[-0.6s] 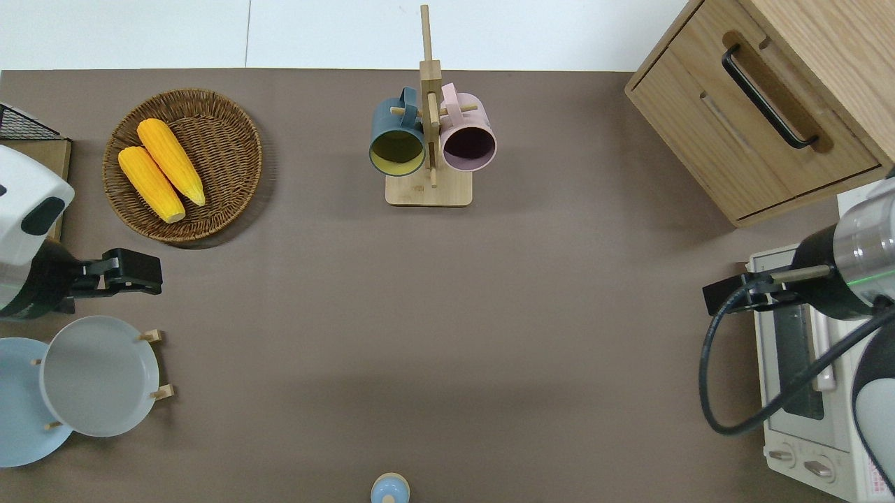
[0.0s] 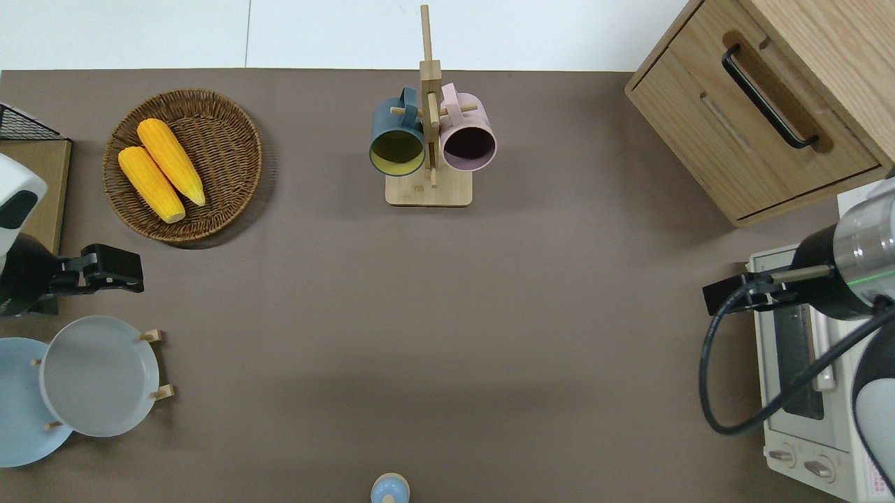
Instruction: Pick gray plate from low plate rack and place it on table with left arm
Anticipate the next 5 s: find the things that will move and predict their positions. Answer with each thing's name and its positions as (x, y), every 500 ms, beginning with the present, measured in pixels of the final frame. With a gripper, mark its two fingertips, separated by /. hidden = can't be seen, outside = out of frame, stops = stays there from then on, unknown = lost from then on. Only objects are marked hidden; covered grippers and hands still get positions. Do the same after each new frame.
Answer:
gray plate: (99, 376) (99, 376) (99, 376) (99, 376) (99, 376) (99, 376) (97, 374) (101, 369) (107, 364) (170, 346) (212, 356)
left gripper: (143, 277)/(140, 271) (143, 290)/(142, 284) (143, 303)/(144, 296) (103, 348)/(117, 337) (98, 361)/(115, 351) (92, 362)/(111, 350) (87, 354)/(99, 346) (87, 345)/(95, 340) (87, 336)/(94, 332) (131, 337)/(138, 329) (173, 353)/(180, 345)

